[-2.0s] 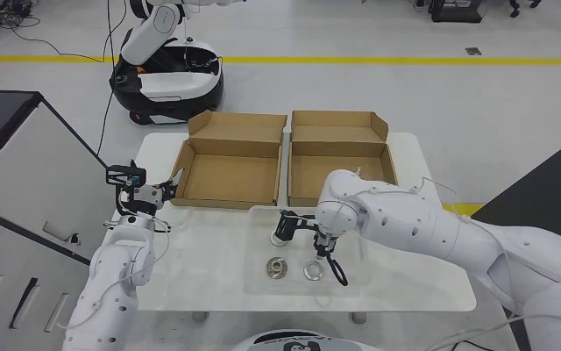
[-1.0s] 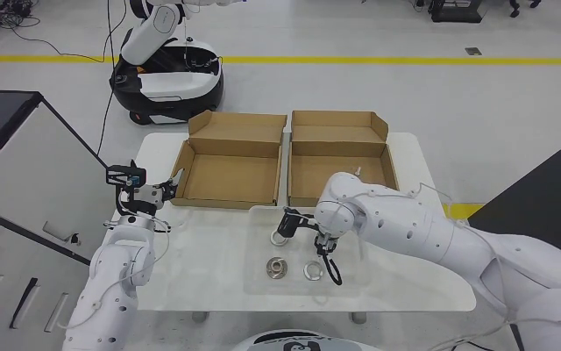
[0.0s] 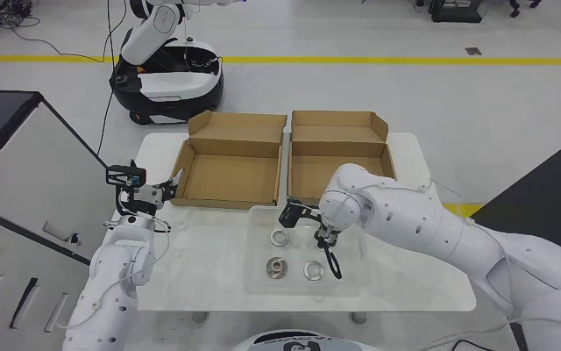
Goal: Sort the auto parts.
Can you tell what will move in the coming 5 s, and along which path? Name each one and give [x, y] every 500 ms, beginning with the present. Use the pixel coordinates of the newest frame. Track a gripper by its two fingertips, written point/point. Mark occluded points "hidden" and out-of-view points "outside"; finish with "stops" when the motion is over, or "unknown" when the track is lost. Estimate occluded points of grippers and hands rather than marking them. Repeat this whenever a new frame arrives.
small silver bolt: hidden [318, 251] [309, 250] [306, 249] [323, 238] [327, 232] [326, 229] [317, 228] [300, 230] [302, 219] [333, 218]
robot's right gripper: [323, 244]/[324, 243] [322, 245]/[323, 245] [313, 249]/[313, 249] [303, 249]/[303, 248] [325, 236]/[324, 235] [326, 228]/[326, 228] [325, 226]/[325, 226] [319, 227]/[318, 226] [298, 231]/[297, 230] [295, 215]/[294, 215] [311, 203]/[310, 203]

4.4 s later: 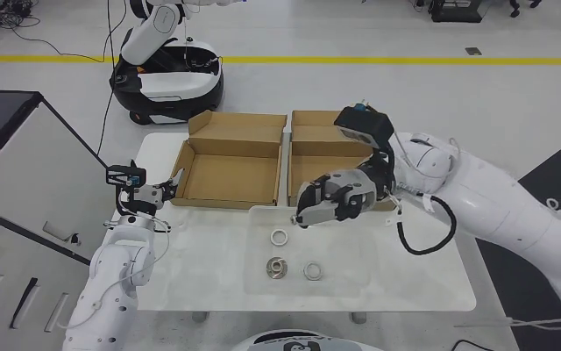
small silver bolt: [295, 219] [326, 218] [357, 217] [388, 216] [344, 210] [341, 204] [354, 198] [359, 198] [363, 198] [366, 198] [356, 182]
robot's right gripper: [294, 218]/[294, 217] [311, 204]/[309, 203] [317, 204]/[315, 204] [385, 216]/[383, 215] [340, 209]/[338, 209] [318, 209]/[317, 208] [361, 194]/[358, 193] [296, 222]/[294, 221] [351, 201]/[349, 200] [362, 198]/[359, 198] [362, 198]/[359, 198]

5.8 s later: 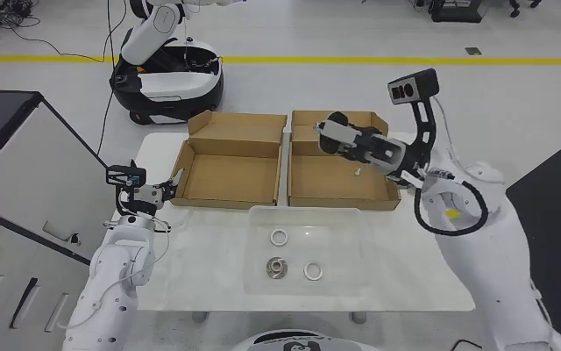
small silver bolt: [317, 127] [344, 110] [335, 110] [339, 133] [343, 147] [346, 161] hidden hidden hidden hidden hidden
robot's right gripper: [317, 128]/[316, 128] [342, 112]/[342, 112] [335, 112]/[336, 111] [341, 133]/[342, 133] [346, 152]/[346, 152] [350, 160]/[350, 160] [341, 169]/[341, 169] [341, 176]/[341, 176] stops

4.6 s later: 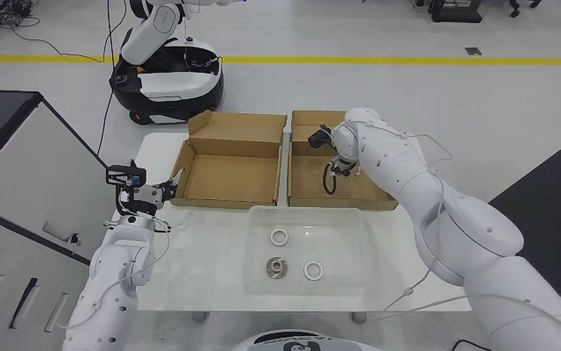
robot's left gripper: [130, 164]/[186, 171] [130, 164]/[186, 171] [130, 164]/[186, 171] [130, 164]/[186, 171] [130, 164]/[186, 171] [130, 164]/[186, 171] [130, 164]/[186, 171] [130, 164]/[186, 171] [130, 164]/[186, 171] [143, 157]/[199, 173] [191, 154]/[238, 194]
robot's right gripper: [340, 172]/[340, 172] [340, 178]/[340, 177] [329, 180]/[350, 164] [311, 165]/[345, 143] [310, 158]/[347, 135] [311, 161]/[346, 137] [348, 170]/[369, 149] [403, 167]/[402, 153] stops

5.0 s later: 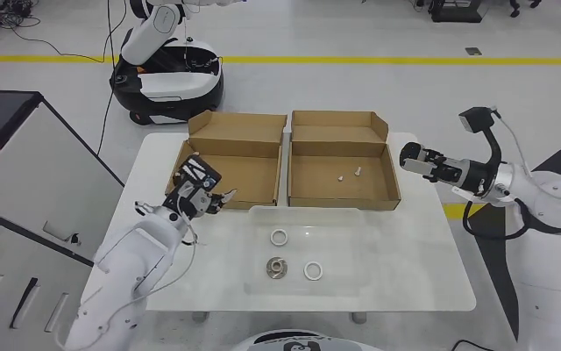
robot's left gripper: [191, 154]/[238, 194] [231, 162]/[258, 218] [262, 181]/[279, 242] [262, 181]/[280, 242] [280, 187]/[292, 249] [296, 198]/[299, 259] [301, 212]/[302, 271] [307, 217]/[308, 275] [311, 222]/[312, 278] [313, 235]/[314, 278] [312, 248]/[312, 275]

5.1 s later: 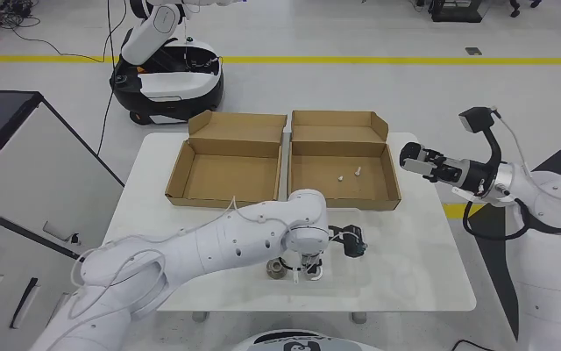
silver metal ring: [313, 270] [313, 270] [312, 267] [312, 267] [312, 266] [311, 266] [310, 264] [311, 255] [306, 243] [304, 237] [303, 244]
robot's left gripper: [311, 250]/[312, 276] [311, 251]/[312, 272] [310, 246]/[311, 265] [309, 251]/[310, 266] [308, 252]/[309, 267] [308, 250]/[309, 265] [307, 256]/[307, 260] [311, 250]/[311, 251] [304, 230]/[304, 231] [302, 231]/[302, 232] [305, 237]/[305, 238]

